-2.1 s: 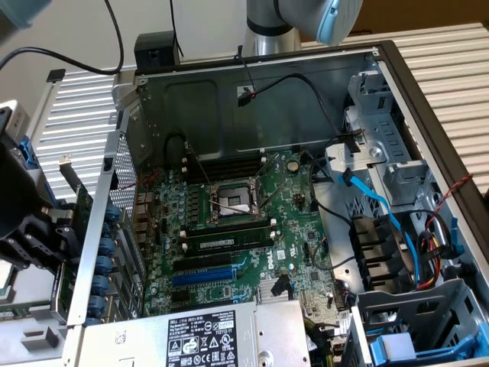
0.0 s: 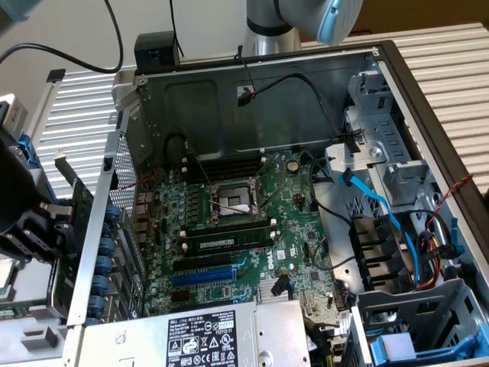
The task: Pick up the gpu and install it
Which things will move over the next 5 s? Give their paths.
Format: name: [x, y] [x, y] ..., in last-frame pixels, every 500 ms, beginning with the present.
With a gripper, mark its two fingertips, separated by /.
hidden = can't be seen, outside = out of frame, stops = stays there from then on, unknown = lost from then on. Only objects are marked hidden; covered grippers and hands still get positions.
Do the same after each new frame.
green graphics card with black fan: [72, 248] [67, 242] [63, 245] [58, 250] [53, 253] [47, 252] [41, 249] [35, 239] [28, 228] [19, 212] [10, 195]
black two-finger gripper: [62, 258]/[73, 256] [57, 253]/[69, 250] [52, 255]/[65, 254] [47, 259]/[60, 258] [42, 262]/[55, 262] [35, 262]/[48, 261] [28, 258]/[41, 258] [18, 247]/[31, 246] [9, 235]/[22, 235] [3, 220]/[11, 219] [0, 210]/[4, 209]

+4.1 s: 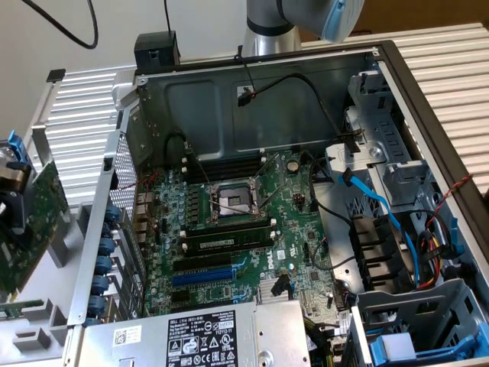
green graphics card with black fan: [27, 226] [17, 209] [9, 191] [3, 173] [1, 152] [0, 126] [0, 100] [0, 88] [0, 82] [0, 81] [0, 68]
black two-finger gripper: [7, 233]/[20, 232] [2, 217]/[8, 216] outside outside outside outside outside outside outside outside outside

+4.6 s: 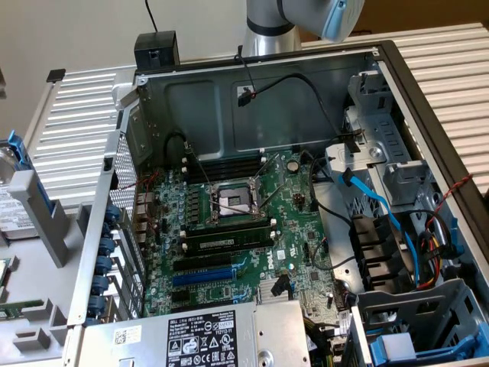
green graphics card with black fan: [0, 81] [0, 65] [6, 56] [20, 58] [33, 59] [47, 61] [66, 61] [92, 57] [118, 54] [145, 51] [157, 41]
black two-finger gripper: outside outside outside outside outside outside [55, 49]/[73, 44] [82, 44]/[101, 39] [110, 39]/[130, 35] [137, 34]/[158, 30] [149, 23]/[170, 19]

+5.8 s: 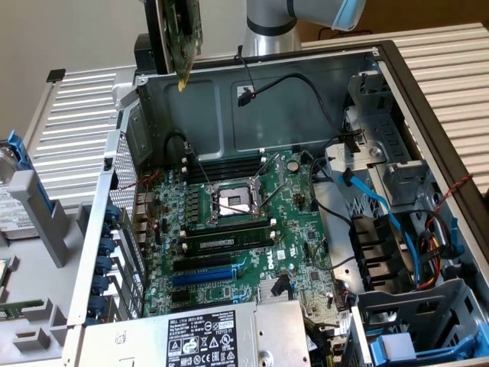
green graphics card with black fan: [173, 23] [173, 23] [171, 22] [169, 21] [167, 21] [165, 21] [162, 21] [159, 21] [155, 22] [152, 22] [148, 23]
black two-finger gripper: [161, 2]/[183, 0] [161, 2]/[183, 0] [160, 3]/[180, 0] [157, 6]/[178, 1] [155, 11]/[176, 2] [153, 18]/[173, 6] [151, 26]/[170, 11] [149, 31]/[167, 16] [147, 36]/[164, 21] [144, 41]/[161, 26] [142, 46]/[158, 31]

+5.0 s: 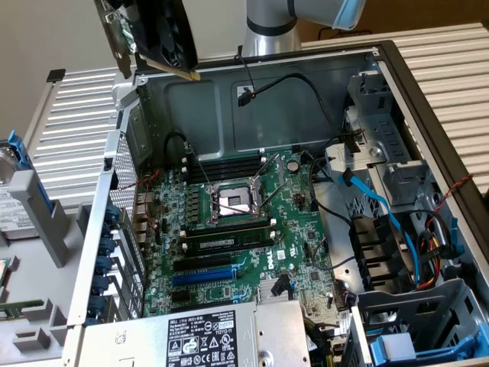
green graphics card with black fan: [148, 23] [144, 25] [140, 27] [136, 30] [131, 33] [128, 36] [123, 38] [119, 39] [107, 40] [100, 41] [101, 42]
black two-finger gripper: [142, 46]/[158, 31] [140, 49]/[155, 33] [139, 52]/[151, 36] [137, 55]/[147, 39] [136, 57]/[144, 41] [135, 59]/[141, 43] [132, 60]/[138, 44] [129, 61]/[134, 45] [119, 61]/[123, 45] [114, 63]/[118, 47] [116, 64]/[119, 48]

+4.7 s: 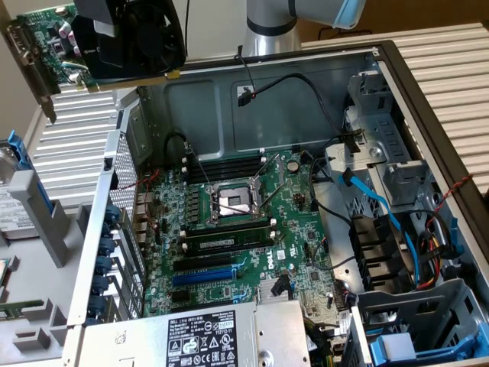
green graphics card with black fan: [98, 42] [103, 42] [110, 41] [127, 39] [148, 38] [171, 37] stops
black two-finger gripper: [112, 64]/[115, 48] [118, 63]/[121, 47] [127, 63]/[130, 47] [146, 61]/[148, 45] [169, 59]/[170, 43] [193, 57]/[193, 41] stops

